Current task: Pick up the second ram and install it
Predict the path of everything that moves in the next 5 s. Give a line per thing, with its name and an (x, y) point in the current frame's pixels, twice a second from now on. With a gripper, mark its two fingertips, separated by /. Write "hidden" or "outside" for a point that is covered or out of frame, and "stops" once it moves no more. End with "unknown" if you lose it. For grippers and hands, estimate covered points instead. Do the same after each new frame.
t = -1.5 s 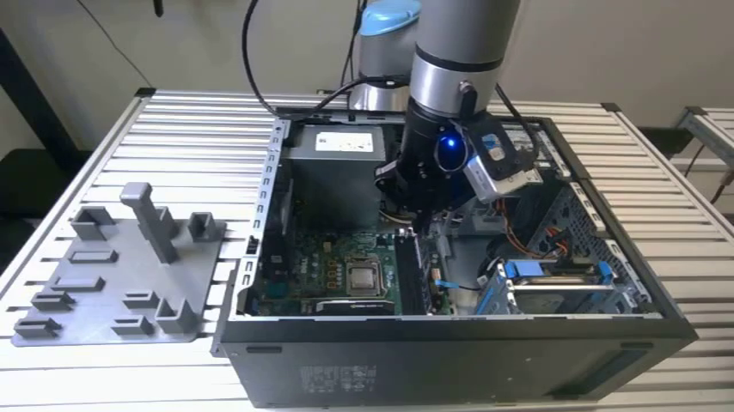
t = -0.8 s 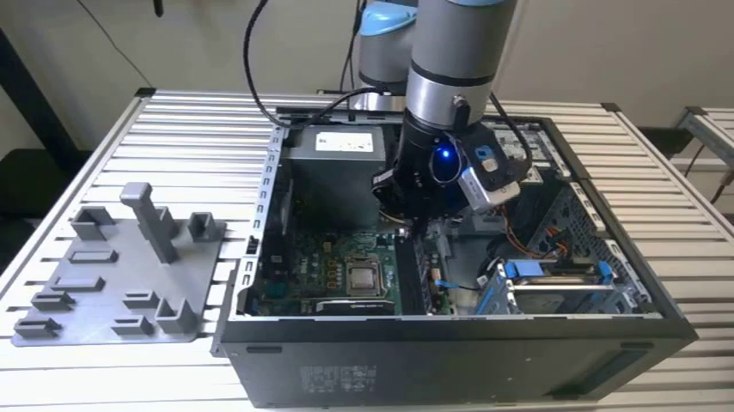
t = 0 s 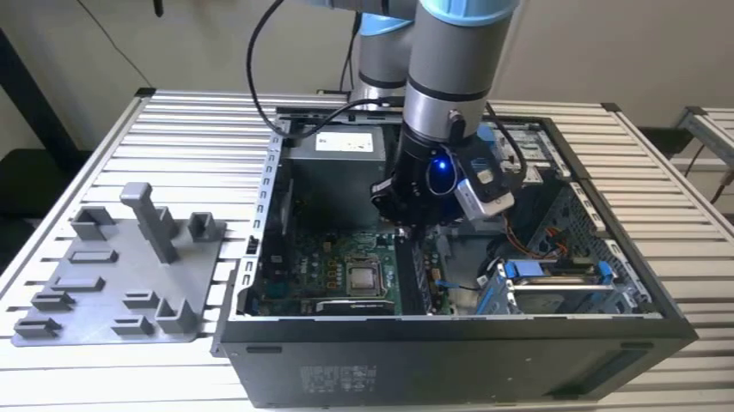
black RAM stick: (414, 248) (413, 251) (412, 254) (412, 256) (411, 259) (411, 261) (411, 263) stops
gripper: (418, 239)/(415, 240) (417, 242)/(414, 242) (417, 243)/(414, 243) (415, 247)/(412, 247) (413, 250)/(411, 250) (412, 253)/(409, 253) (412, 256)/(409, 256) stops

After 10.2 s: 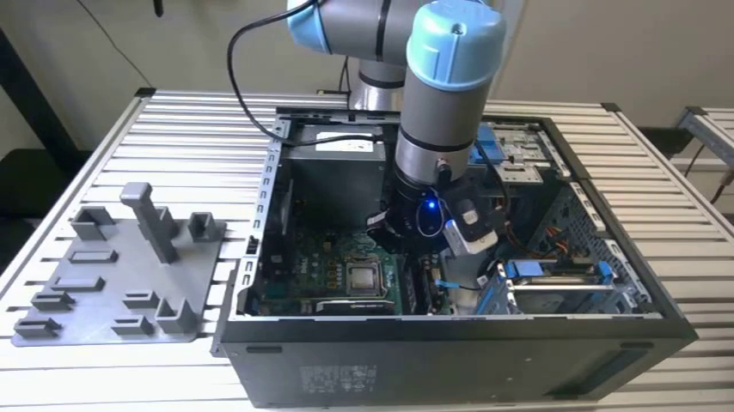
gripper: (412, 266)/(409, 266) (412, 266)/(409, 266) (417, 266)/(404, 266) (418, 259)/(405, 259) (421, 249)/(407, 250) (421, 247)/(408, 248) (415, 248)/(414, 248) stops

